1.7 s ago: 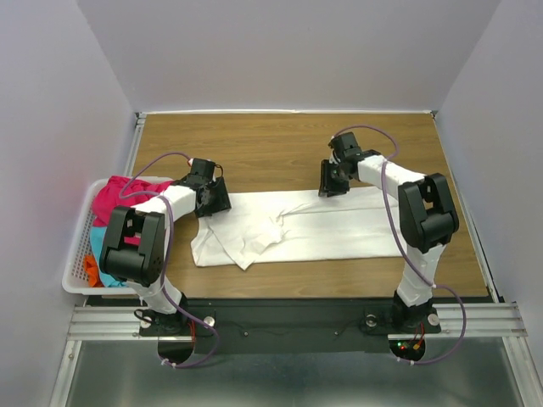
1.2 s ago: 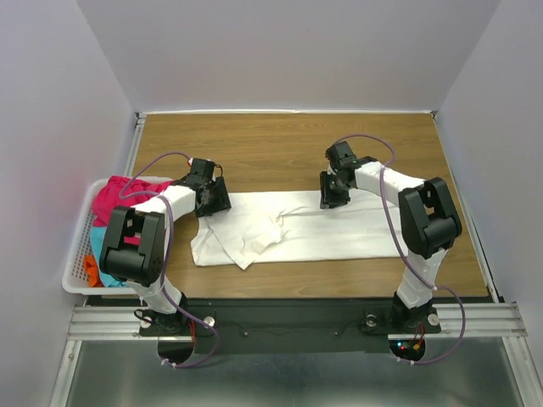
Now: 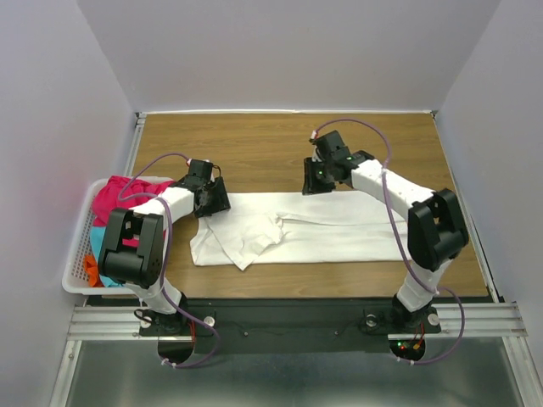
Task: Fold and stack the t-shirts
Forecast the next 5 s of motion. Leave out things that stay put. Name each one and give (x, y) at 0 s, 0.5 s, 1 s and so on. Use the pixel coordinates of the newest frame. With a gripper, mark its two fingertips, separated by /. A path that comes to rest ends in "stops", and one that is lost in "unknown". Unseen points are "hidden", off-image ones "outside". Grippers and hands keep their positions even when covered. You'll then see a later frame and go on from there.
white t-shirt: (302, 227) (302, 227) (302, 227) (303, 223) (305, 215) (305, 212) (305, 212) (306, 204) (306, 190) (305, 192) (304, 194)
robot's left gripper: (210, 213)/(227, 208) (210, 213)/(227, 208) (206, 208)/(224, 202) (209, 204)/(224, 199) (221, 172)/(236, 166) (211, 177)/(229, 171) (204, 204)/(221, 201) (205, 202)/(213, 200) (215, 163)/(221, 161) (201, 157)/(220, 151) (233, 151)/(252, 149)
robot's right gripper: (302, 194)/(308, 193) (283, 227)/(288, 226) (336, 194)/(342, 194) (384, 200)/(389, 203) (404, 201)/(407, 206) (398, 206)/(403, 211) (393, 221)/(398, 225) (398, 231)/(402, 236) (380, 228)/(386, 233) (350, 233)/(361, 236) (340, 232)/(347, 232)

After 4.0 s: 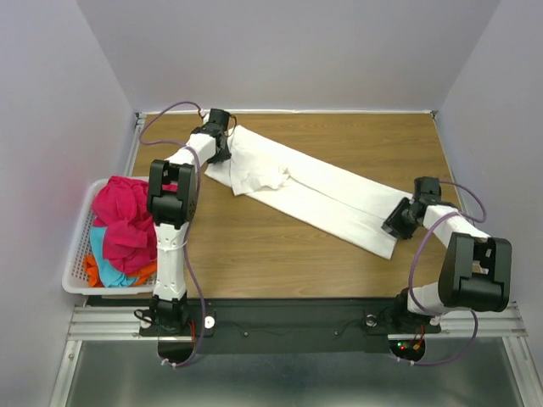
white t-shirt: (306, 190) (305, 192) (304, 194) (301, 195) (292, 193) (283, 191) stops
robot's left gripper: (215, 163)/(221, 161) (201, 157)/(220, 151) (233, 151)/(252, 149) (236, 172)/(252, 170) (232, 152)/(249, 149) (236, 155)/(260, 152) (264, 247)/(290, 242) (272, 271)/(292, 266) (280, 276)/(298, 273) (281, 277)/(293, 276) (272, 280)/(296, 278)
robot's right gripper: (380, 228)/(386, 233) (350, 233)/(361, 236) (340, 232)/(347, 232) (346, 253)/(352, 253) (305, 264)/(310, 263) (307, 232)/(317, 231) (346, 231)/(355, 233) (350, 226)/(360, 227) (354, 232)/(363, 234) (347, 238)/(356, 240) (346, 236)/(355, 237)

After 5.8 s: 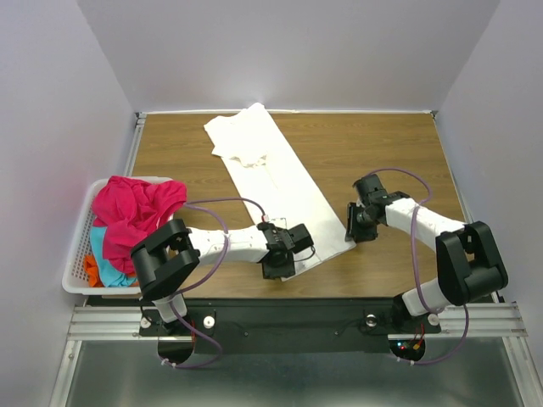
white t-shirt: (280, 191) (280, 191) (283, 214) (281, 200) (276, 184) (273, 179) (272, 178) (272, 178) (272, 178) (272, 177) (270, 174)
robot's left gripper: (275, 278)/(287, 277) (286, 278)/(286, 278) (279, 307)/(279, 307) (273, 268)/(273, 268) (249, 217)/(249, 217) (238, 201)/(238, 201) (237, 197)/(237, 197) (219, 195)/(243, 193) (241, 200)/(257, 199) (250, 215)/(261, 215) (251, 213)/(263, 213)
robot's right gripper: (347, 239)/(356, 240) (350, 241)/(350, 241) (358, 257)/(358, 257) (354, 224)/(354, 224) (333, 183)/(333, 183) (317, 165)/(317, 165) (315, 165)/(315, 165) (313, 162)/(321, 163) (300, 189)/(304, 188) (290, 183)/(293, 182) (274, 144)/(282, 143)

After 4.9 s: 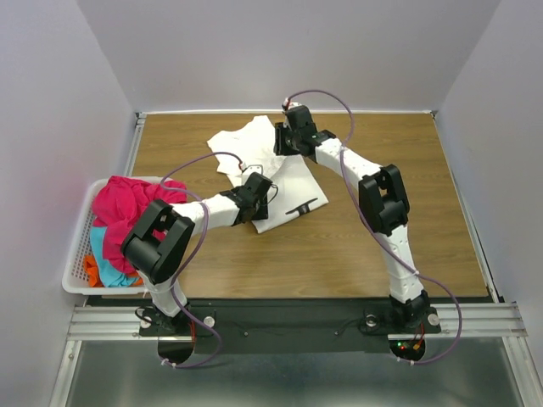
white t-shirt: (270, 174) (270, 174) (270, 174) (270, 175) (273, 182) (283, 203) stops
robot's left gripper: (251, 213)/(263, 213) (244, 202)/(256, 201) (219, 172)/(230, 170) (241, 190)/(255, 188) (260, 233)/(271, 232) (247, 239)/(265, 233) (233, 209)/(246, 206) (227, 201)/(240, 198) (227, 191)/(239, 187) (228, 193)/(238, 190) (234, 195)/(234, 195)
robot's right gripper: (275, 150)/(283, 149) (291, 180)/(300, 180) (303, 200)/(311, 199) (306, 199)/(313, 198) (318, 222)/(324, 223) (324, 231)/(332, 232) (316, 194)/(324, 195) (314, 199)/(321, 200) (321, 210)/(328, 211) stops

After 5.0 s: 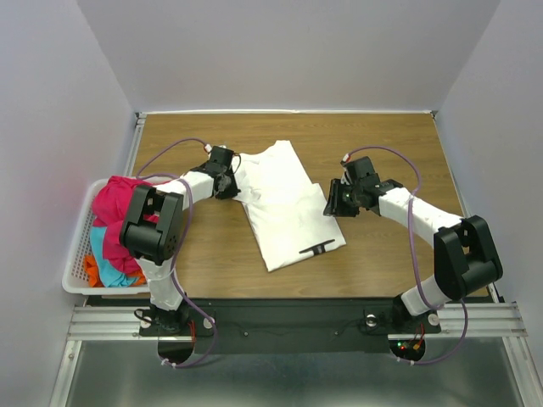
robot's left gripper: (233, 195)/(234, 195) (240, 192)/(240, 192) (257, 184)/(257, 184) (256, 189)/(266, 188) (252, 182)/(265, 181) (262, 181)/(263, 181) (268, 185)/(269, 185) (252, 179)/(254, 179) (244, 186)/(245, 185) (254, 191)/(254, 191) (255, 189)/(256, 189)
robot's right gripper: (323, 213)/(330, 214) (324, 213)/(331, 214) (325, 218)/(333, 219) (327, 220)/(334, 221) (323, 209)/(331, 210) (310, 189)/(317, 190) (307, 184)/(314, 185) (303, 180)/(309, 181) (301, 185)/(306, 185) stops

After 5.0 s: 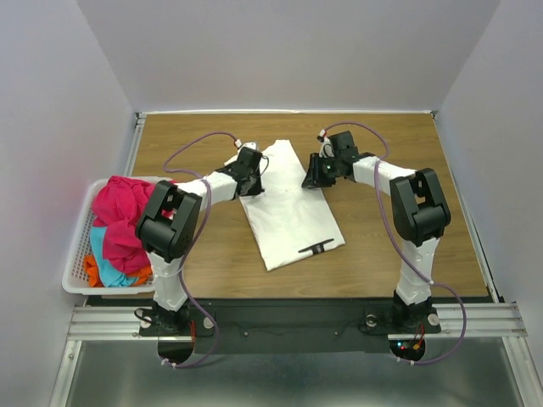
robot's left gripper: (256, 190)/(256, 190) (250, 176)/(256, 175) (257, 221)/(258, 221) (243, 227)/(258, 222) (254, 263)/(278, 259) (257, 275)/(274, 270) (278, 260)/(280, 259) (270, 264)/(274, 263) (250, 269)/(270, 262) (266, 271)/(277, 269) (270, 272)/(277, 271)
robot's right gripper: (302, 186)/(307, 186) (308, 190)/(312, 190) (323, 240)/(328, 241) (330, 237)/(338, 239) (338, 238)/(358, 240) (340, 242)/(353, 244) (326, 245)/(328, 245) (331, 247)/(332, 247) (342, 231)/(358, 235) (344, 241)/(359, 243) (337, 244)/(350, 246)

